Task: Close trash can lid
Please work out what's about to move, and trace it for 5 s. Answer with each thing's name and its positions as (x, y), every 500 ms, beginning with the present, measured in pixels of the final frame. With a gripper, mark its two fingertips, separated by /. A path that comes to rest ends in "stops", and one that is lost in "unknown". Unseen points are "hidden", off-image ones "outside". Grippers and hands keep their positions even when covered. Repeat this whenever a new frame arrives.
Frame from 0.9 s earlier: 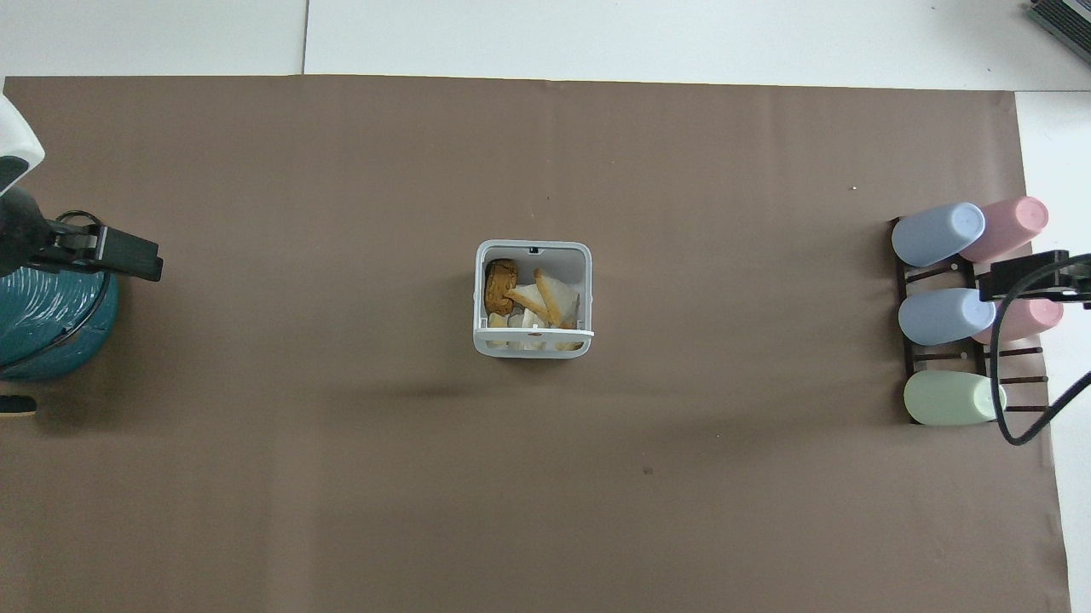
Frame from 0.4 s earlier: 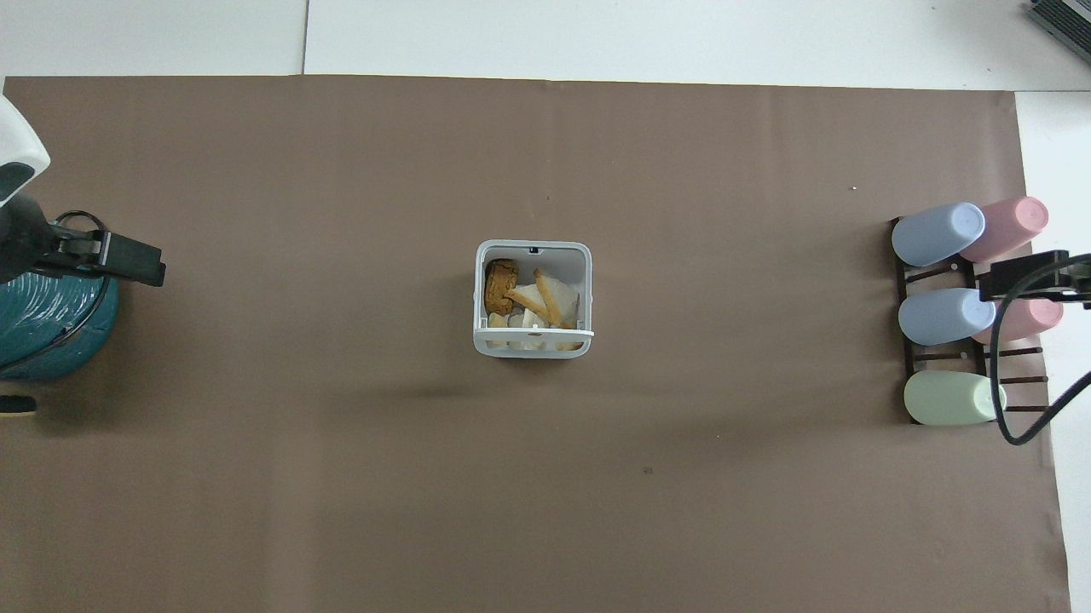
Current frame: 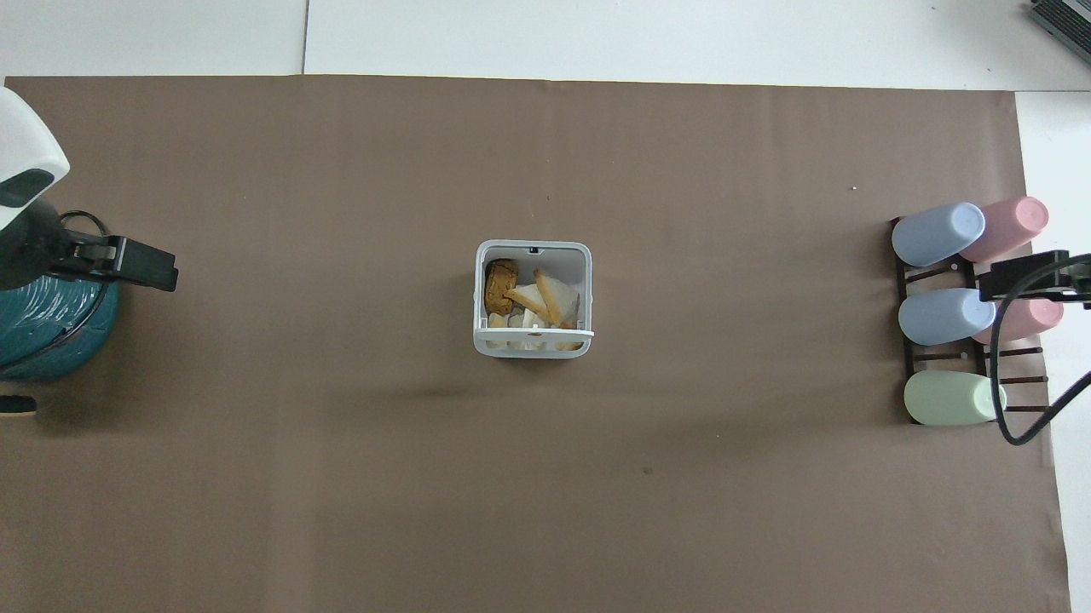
white trash can lid: (534, 337) (534, 337) (534, 337) (534, 337) (534, 336) (534, 327) (533, 309) (532, 302) stops
robot's left gripper: (167, 278)/(73, 269) (245, 287)/(153, 272) (366, 340)/(291, 318) (428, 365)/(425, 364) (507, 363)/(506, 363) (523, 321)/(522, 321) (512, 283)/(511, 283) (519, 264)/(518, 263) stops

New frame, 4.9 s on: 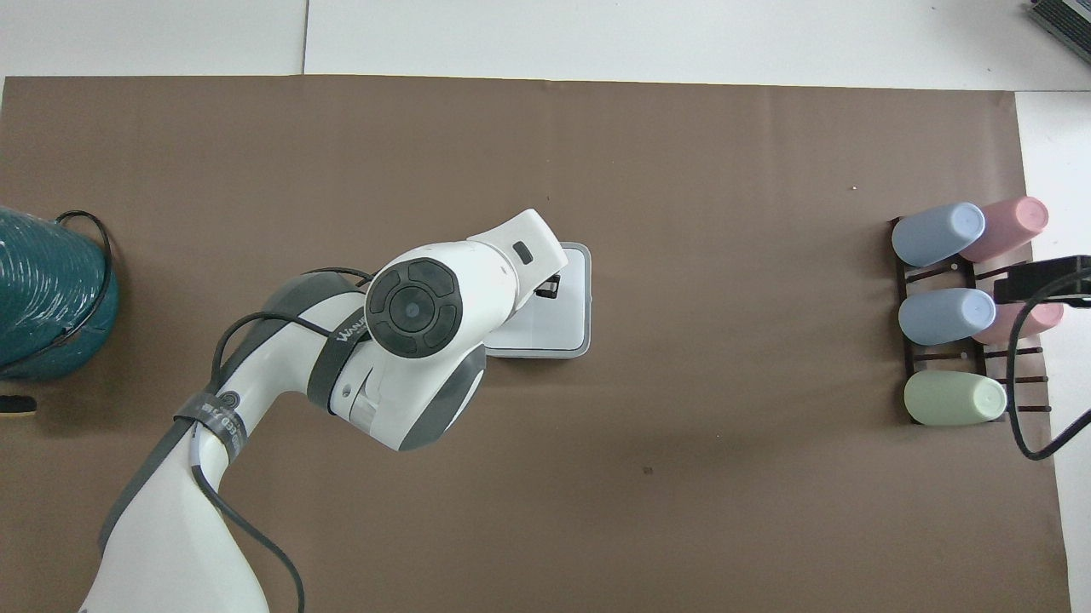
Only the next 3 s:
robot's left gripper: (520, 268)/(519, 268) (497, 281)/(496, 281) (403, 276)/(378, 273) (270, 264)/(190, 253) (159, 257)/(65, 246) (120, 268)/(18, 257) (96, 285)/outside

